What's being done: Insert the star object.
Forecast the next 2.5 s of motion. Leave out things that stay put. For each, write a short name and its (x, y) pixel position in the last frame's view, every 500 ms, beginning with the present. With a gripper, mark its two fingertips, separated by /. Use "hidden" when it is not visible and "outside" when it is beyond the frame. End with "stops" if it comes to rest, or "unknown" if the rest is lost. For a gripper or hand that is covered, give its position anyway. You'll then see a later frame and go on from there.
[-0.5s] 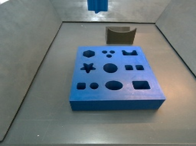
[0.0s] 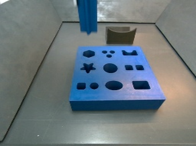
blue star peg: (88, 13) (86, 36) (85, 52) (85, 56) (85, 59) (85, 62)
robot gripper: (77, 7)/(98, 6) (76, 33)/(97, 31) (75, 51)/(95, 49) (75, 54)/(95, 52) (76, 58)/(95, 56) (76, 62)/(95, 59)

